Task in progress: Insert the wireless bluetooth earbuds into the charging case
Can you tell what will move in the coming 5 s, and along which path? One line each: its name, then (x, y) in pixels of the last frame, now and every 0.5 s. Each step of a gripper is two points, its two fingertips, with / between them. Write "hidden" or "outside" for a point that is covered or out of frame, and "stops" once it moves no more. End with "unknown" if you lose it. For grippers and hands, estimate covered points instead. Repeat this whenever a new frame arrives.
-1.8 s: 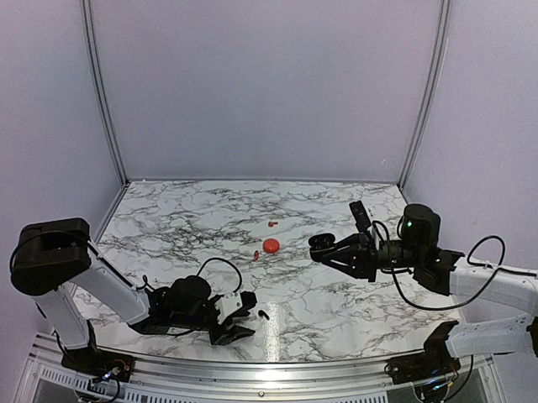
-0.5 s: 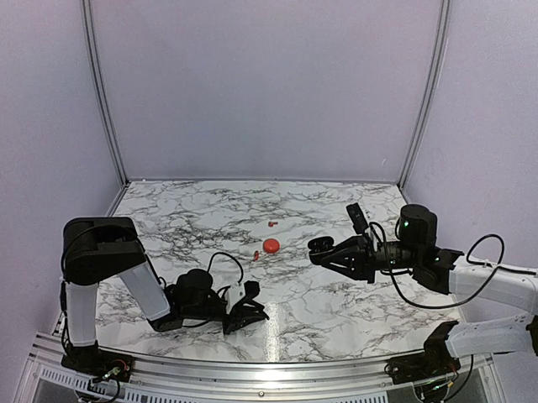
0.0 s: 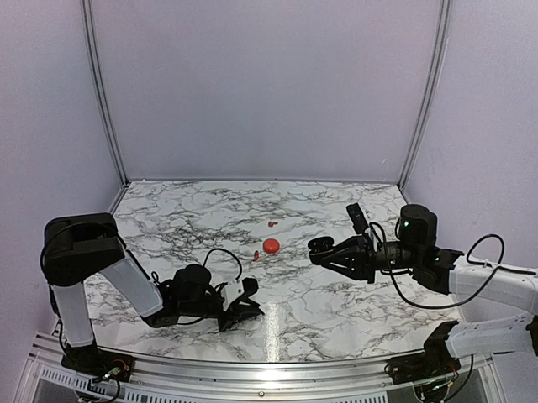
black earbud: (260, 311) (264, 272) (264, 263) hidden hidden hidden hidden hidden hidden hidden hidden
black charging case: (321, 250) (317, 254) (309, 261) (311, 263) (312, 265) (307, 267) (303, 269) stops
robot's left gripper: (258, 307)/(260, 312) (261, 268)/(263, 274) (260, 257)/(263, 264) (276, 258)/(277, 266) (283, 269)/(283, 276) (284, 268)/(284, 275) (284, 267)/(285, 274) (284, 260)/(285, 268) (287, 260)/(287, 267) (288, 262)/(288, 269) (290, 265)/(289, 272)
robot's right gripper: (323, 262)/(323, 257) (318, 267)/(318, 261) (310, 275)/(310, 267) (313, 276)/(314, 267) (312, 281)/(311, 271) (308, 283)/(307, 273) (305, 283)/(304, 274) stops

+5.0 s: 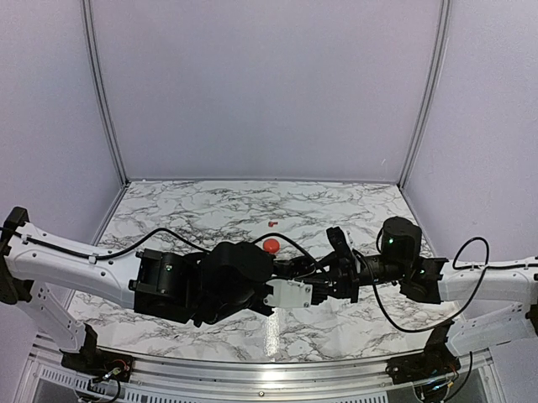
robot's left gripper: (290, 265)/(289, 272) (290, 266)/(290, 273) (291, 264)/(291, 272) (294, 267)/(294, 277) (295, 263)/(295, 281) (298, 248)/(301, 277) (263, 217)/(279, 275) (262, 222)/(275, 276) (272, 233)/(283, 283) (273, 230)/(286, 277) (273, 228)/(287, 275)

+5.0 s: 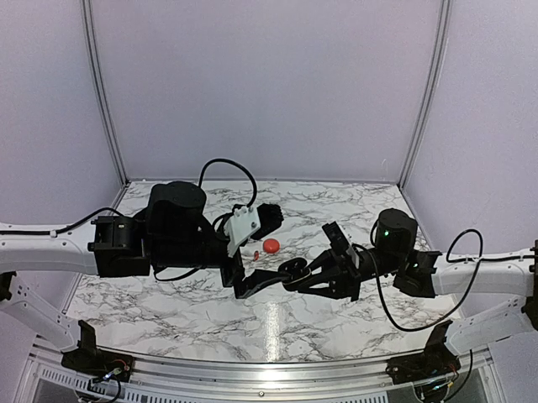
black charging case: (295, 274) (296, 269) (295, 266) (296, 267) (296, 268) (293, 278) (295, 251) (315, 247) (329, 244) (335, 249) (335, 249)
robot's left gripper: (273, 228)/(287, 275) (272, 224)/(289, 269) (273, 224)/(291, 267) (264, 212)/(282, 256) (278, 239)/(286, 285) (290, 270)/(289, 311) (239, 216)/(262, 253) (195, 206)/(228, 214) (188, 208)/(221, 213) (182, 205)/(215, 209) (180, 207)/(212, 210)
robot's right gripper: (298, 289)/(295, 280) (298, 283)/(295, 275) (298, 281)/(295, 272) (299, 283)/(296, 274) (299, 283)/(296, 274) (296, 286)/(292, 277) (296, 258)/(296, 253) (321, 248)/(324, 248) (328, 248)/(332, 248) (335, 250)/(347, 251) (318, 222)/(336, 215)

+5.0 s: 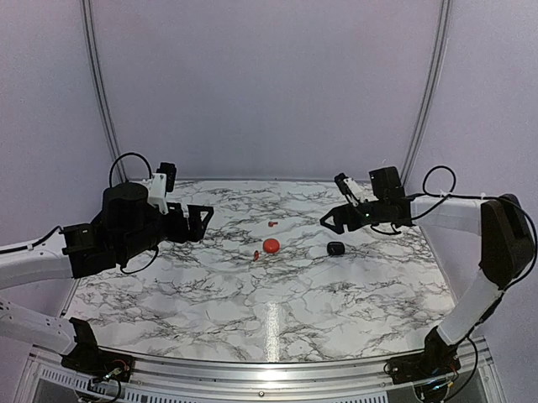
red charging case: (271, 245) (271, 245) (271, 245) (271, 247) (270, 253) (269, 264) (268, 276) (267, 285) (267, 285) (271, 281) (256, 245)
robot's left gripper: (180, 207)/(212, 210) (181, 209)/(213, 212) (181, 209)/(213, 213) (181, 209)/(214, 214) (181, 209)/(213, 214) (181, 209)/(213, 214) (179, 218)/(209, 221) (179, 219)/(210, 221) (178, 220)/(208, 222) (177, 230)/(205, 231) (203, 229)/(217, 231)
robot's right gripper: (322, 223)/(340, 216) (280, 242)/(296, 231) (268, 246)/(279, 230) (269, 259)/(275, 241) (266, 272)/(270, 254) (270, 278)/(273, 259) (270, 290)/(272, 271) (270, 299)/(272, 279) (267, 294)/(268, 278) (270, 290)/(272, 275) (249, 253)/(255, 233)

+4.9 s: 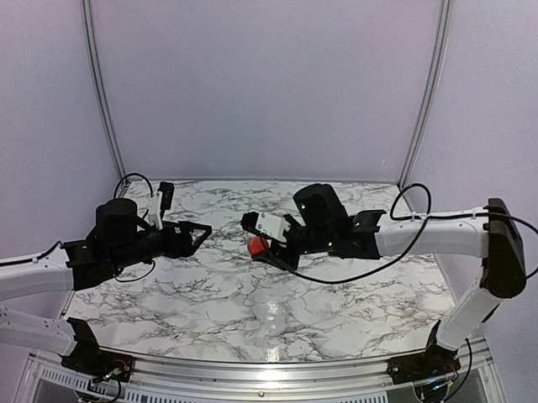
red charging case: (258, 247) (250, 241) (249, 238) (250, 237) (252, 241) (254, 259) (260, 279) (266, 292) (268, 298) stops
robot's left gripper: (192, 229)/(210, 230) (226, 238)/(235, 241) (237, 237)/(245, 240) (243, 235)/(247, 236) (245, 235)/(249, 236) (246, 250)/(248, 255) (256, 277)/(257, 285) (264, 286)/(264, 294) (265, 292)/(265, 300) stops
robot's right gripper: (254, 258)/(259, 239) (245, 251)/(253, 230) (244, 246)/(254, 225) (243, 248)/(252, 227) (250, 256)/(269, 215) (273, 266)/(284, 220) (276, 294)/(275, 263) (272, 306)/(269, 287) (270, 308)/(269, 298) stops

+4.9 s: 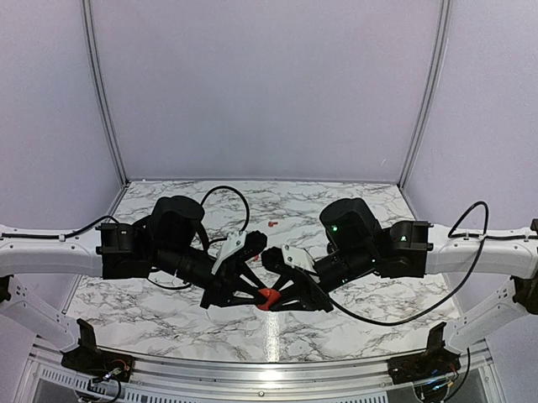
red charging case: (268, 299) (269, 293) (271, 284) (273, 277) (274, 275) (285, 264) (306, 241) (323, 230) (324, 232) (325, 234) (319, 243)
robot's left gripper: (266, 293)/(265, 301) (263, 274)/(264, 300) (263, 268)/(266, 294) (260, 260)/(266, 281) (254, 250)/(260, 269) (243, 239)/(251, 258) (247, 246)/(255, 258) (246, 234)/(261, 241) (249, 247)/(261, 252) (252, 251)/(260, 255) (243, 261)/(246, 262)
robot's right gripper: (270, 309)/(269, 298) (271, 307)/(269, 298) (273, 289)/(272, 281) (276, 287)/(275, 278) (276, 288)/(275, 279) (289, 274)/(289, 267) (308, 250)/(308, 245) (323, 238)/(324, 235) (325, 243)/(326, 240) stops

